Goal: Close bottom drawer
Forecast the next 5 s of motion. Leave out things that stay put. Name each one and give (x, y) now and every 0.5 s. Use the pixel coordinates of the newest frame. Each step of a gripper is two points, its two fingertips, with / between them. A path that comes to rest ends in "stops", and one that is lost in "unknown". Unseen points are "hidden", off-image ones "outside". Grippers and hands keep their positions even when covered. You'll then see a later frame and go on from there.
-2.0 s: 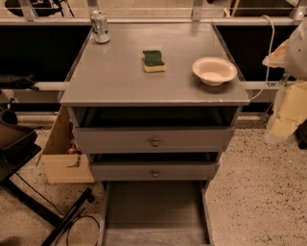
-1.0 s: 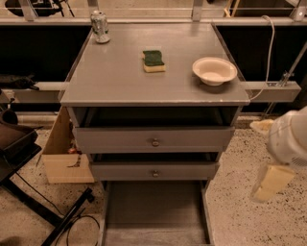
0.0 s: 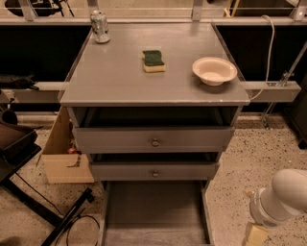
white gripper with yellow fingers: (247, 193)/(247, 244) (242, 203)/(243, 244) (230, 233)/(234, 244) (226, 242)/(228, 244) (218, 244)/(218, 244) (215, 244)/(215, 244) (209, 244)/(209, 244) (198, 244)/(198, 244) (189, 244)/(189, 244) (183, 244)/(183, 244) (178, 244)/(178, 244)

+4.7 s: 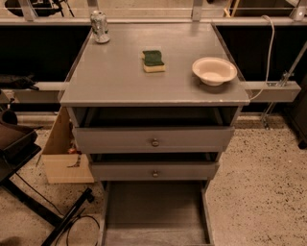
grey wooden drawer: (156, 219) (156, 215) (155, 211) (156, 206) (155, 203) (155, 200) (155, 198) (155, 196) (155, 193) (155, 188) (155, 185)
white gripper with yellow fingers: (181, 244)/(181, 244) (177, 244)/(177, 244) (175, 244)/(175, 244) (174, 244)/(174, 244) (174, 240)/(174, 242) (172, 234)/(172, 236) (171, 230)/(171, 232) (171, 226)/(171, 228) (170, 218)/(170, 221) (170, 209)/(170, 211) (170, 204)/(170, 207)

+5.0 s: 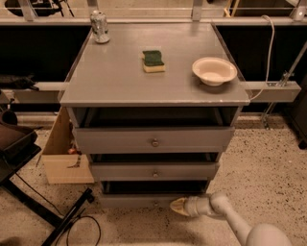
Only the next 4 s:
white gripper with yellow fingers: (170, 204)/(170, 207) (170, 203)/(170, 205) (170, 201)/(169, 209) (171, 197)/(170, 216) (173, 194)/(172, 225) (171, 198)/(169, 217) (176, 207)/(176, 210) (202, 206)/(202, 208) (234, 205)/(234, 208)

